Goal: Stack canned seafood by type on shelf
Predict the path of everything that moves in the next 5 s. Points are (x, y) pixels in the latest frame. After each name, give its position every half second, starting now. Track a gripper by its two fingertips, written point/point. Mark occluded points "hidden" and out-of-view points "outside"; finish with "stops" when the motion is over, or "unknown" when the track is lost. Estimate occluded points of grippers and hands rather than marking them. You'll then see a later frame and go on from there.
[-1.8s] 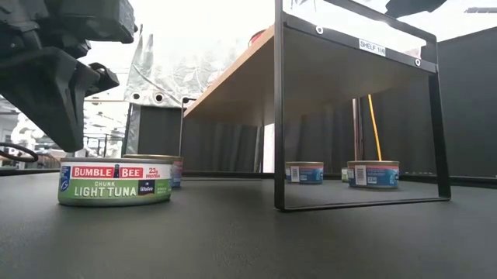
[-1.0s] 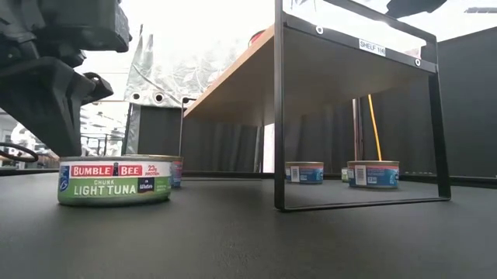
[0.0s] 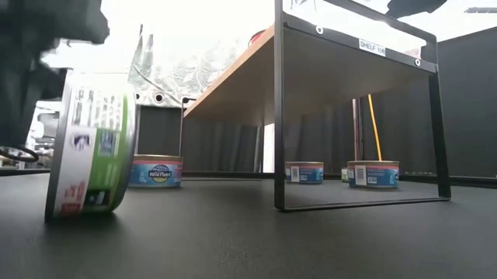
green Bumble Bee tuna can: (92, 144) (88, 146) (85, 147) (85, 147) (85, 147) (89, 147) (89, 146) (89, 146) (86, 143) (177, 0) hidden
left gripper: (12, 147)/(23, 144) (67, 95)/(80, 80) (101, 59)/(126, 37) (55, 87)/(128, 80) (50, 107)/(130, 104) (66, 104)/(129, 104) (64, 104)/(122, 108) (68, 119)/(121, 115) (68, 118)/(118, 113) outside outside

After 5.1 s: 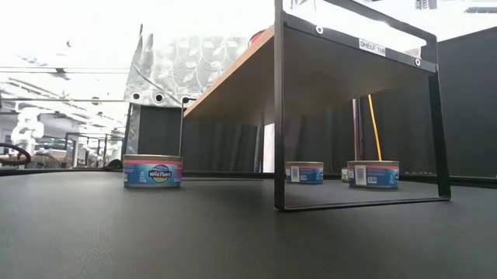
green Bumble Bee tuna can: hidden (256, 12) (253, 37) (246, 43) (241, 46) (240, 49) (239, 52) (240, 56) stops
left gripper: outside (256, 1)/(238, 16) (257, 30)/(240, 42) (253, 34)/(235, 46) (248, 38)/(229, 51) (246, 38)/(226, 57) (243, 38)/(223, 62) outside outside (196, 19)/(178, 26) (192, 30)/(175, 30)
right gripper: outside (384, 12)/(386, 6) (389, 23)/(392, 18) (390, 24)/(394, 19) (391, 24)/(394, 19) (391, 24)/(394, 19) (391, 24)/(394, 19) (395, 27)/(398, 21) (397, 34)/(399, 27) (394, 65)/(392, 58) (391, 120)/(388, 117)

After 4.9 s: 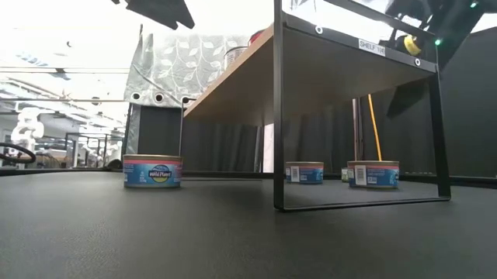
blue and pink seafood can: (373, 174) (373, 174) (373, 174) (380, 171) (402, 163) (407, 164) stops
left gripper: (192, 28)/(175, 29) (191, 43)/(175, 41) (184, 60)/(171, 55) stops
right gripper: (389, 117)/(387, 113) (401, 142)/(398, 139) (398, 157)/(394, 154) (401, 163)/(397, 160) (417, 161)/(412, 158) (429, 160)/(424, 156) (417, 126)/(411, 122) (405, 103)/(411, 96) (390, 109)/(419, 109) (382, 124)/(423, 126) (380, 141)/(422, 140)

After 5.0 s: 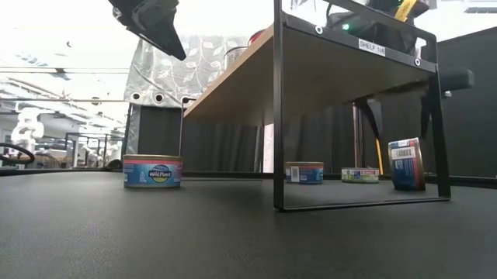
blue and pink seafood can: (407, 164) (405, 164) (405, 164) (421, 160) (413, 124) (355, 52) (306, 3) hidden hidden hidden hidden
left gripper: (184, 60)/(171, 55) (183, 60)/(170, 56) (183, 60)/(170, 56) (183, 60)/(170, 56) (183, 60)/(170, 56) (182, 50)/(171, 46) (182, 35)/(172, 30) outside outside outside outside
right gripper: (380, 141)/(422, 140) (377, 155)/(418, 155) (383, 162)/(418, 161) (398, 153)/(428, 155) (392, 113)/(414, 117) (373, 74)/(391, 78) outside outside outside outside outside

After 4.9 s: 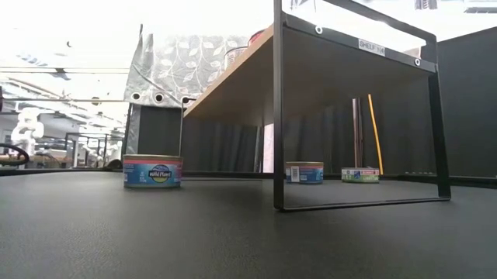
blue and pink seafood can: hidden hidden hidden hidden hidden (226, 46) (228, 54) (230, 62) (230, 67) (229, 70) (228, 72)
left gripper: outside outside outside outside outside (222, 28)/(214, 50) (227, 37)/(218, 60) (231, 47)/(222, 69) (233, 51)/(223, 74) (233, 53)/(223, 78) (232, 54)/(220, 78)

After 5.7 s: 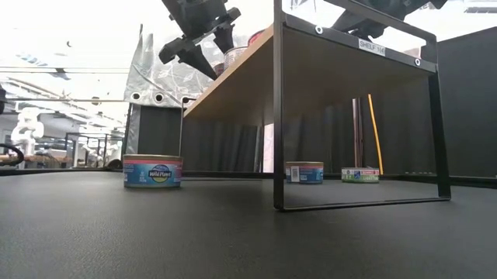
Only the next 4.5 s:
left gripper: (231, 57)/(217, 79) (220, 38)/(207, 48) (193, 2)/(183, 0) (169, 49)/(165, 52) (136, 112)/(129, 117) (133, 121)/(127, 125) (129, 130)/(124, 133) (126, 139)/(122, 141) (123, 148)/(119, 150) (121, 155)/(117, 157)
right gripper: (318, 47)/(338, 55) (326, 51)/(345, 59) (347, 64)/(361, 68) (358, 73)/(370, 77) (356, 71)/(368, 75) (351, 70)/(363, 74) (346, 68)/(358, 72) (342, 67)/(354, 71) stops

